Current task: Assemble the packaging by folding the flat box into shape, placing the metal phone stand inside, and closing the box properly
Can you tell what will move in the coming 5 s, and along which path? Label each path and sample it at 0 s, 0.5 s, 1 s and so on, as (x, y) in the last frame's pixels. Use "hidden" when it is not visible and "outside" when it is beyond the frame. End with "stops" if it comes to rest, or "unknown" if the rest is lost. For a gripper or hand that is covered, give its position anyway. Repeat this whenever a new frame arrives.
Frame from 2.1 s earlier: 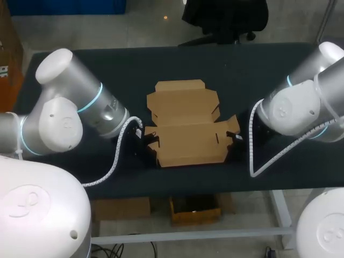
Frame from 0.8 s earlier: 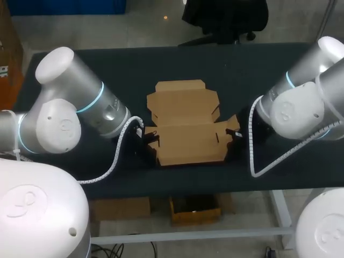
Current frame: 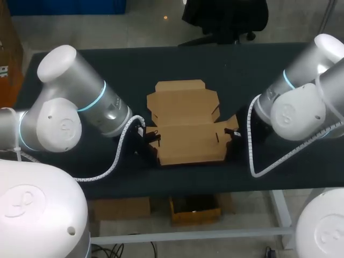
robot's left gripper: (154, 158) (155, 157) (157, 157) (157, 157) (158, 157) (159, 157) (159, 158) (159, 159) (161, 160) stops
robot's right gripper: (231, 153) (228, 152) (226, 152) (227, 152) (224, 152) (225, 152) (223, 154) (221, 153) (219, 154) stops

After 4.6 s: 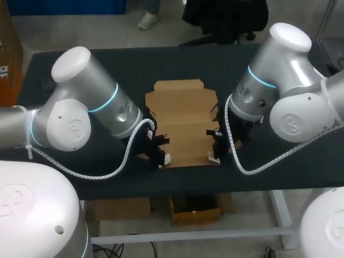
robot's left gripper: (162, 160) (163, 161) (165, 162) (163, 161) (153, 155) (145, 144) (138, 132) (130, 119) (126, 104) (127, 102) (131, 103)
robot's right gripper: (219, 155) (218, 157) (219, 158) (219, 155) (233, 149) (244, 141) (258, 129) (266, 111) (254, 98) (254, 98) (239, 97)

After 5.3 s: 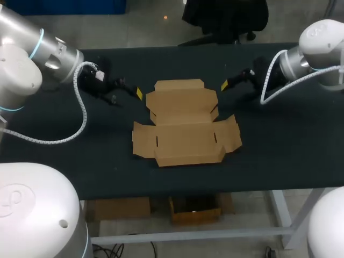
brown cardboard box: (185, 125) (185, 125) (185, 125) (185, 125) (185, 123) (184, 119) (184, 116) (183, 113) (182, 111) (182, 108) (181, 107)
robot's left gripper: (129, 98) (124, 93) (122, 91) (122, 92) (121, 93) (121, 91) (122, 89) (125, 88) (135, 84) (147, 82) (153, 80)
robot's right gripper: (233, 95) (224, 97) (217, 98) (214, 98) (212, 96) (213, 92) (214, 87) (215, 83) (213, 80) (212, 79) (212, 78)

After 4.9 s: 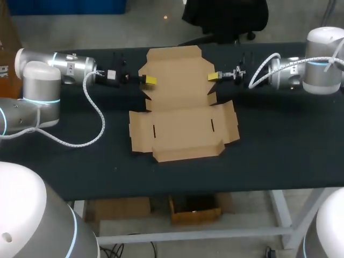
brown cardboard box: (181, 108) (180, 107) (180, 105) (180, 105) (179, 104) (178, 104) (180, 97) (184, 89) (188, 81) (189, 80) (189, 78)
robot's left gripper: (152, 81) (158, 79) (160, 80) (161, 81) (161, 81) (160, 80) (161, 74) (165, 65) (170, 57) stops
robot's right gripper: (212, 78) (211, 77) (212, 76) (212, 77) (212, 77) (217, 76) (235, 77) (246, 83) (247, 99) (244, 110) (241, 112)

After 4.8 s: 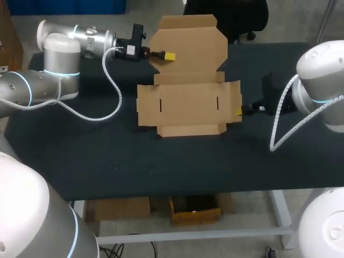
brown cardboard box: (189, 80) (190, 76) (191, 73) (191, 70) (192, 68) stops
robot's left gripper: (171, 55) (169, 55) (171, 51) (172, 46) (174, 44) stops
robot's right gripper: (241, 112) (233, 115) (224, 128) (218, 129) (215, 128) (212, 125) (207, 125) (204, 124) (200, 123) (196, 121) (194, 120)

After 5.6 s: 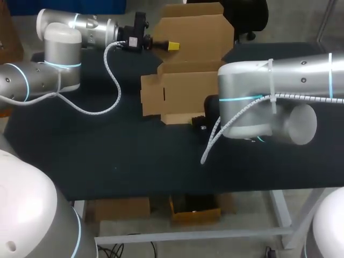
brown cardboard box: (193, 66) (193, 66) (194, 68) (194, 70) (194, 73) (195, 75) (195, 77) (196, 79) stops
robot's left gripper: (174, 44) (174, 44) (175, 47) (175, 53) (175, 59) (175, 65) (176, 69) (176, 72) (176, 74) stops

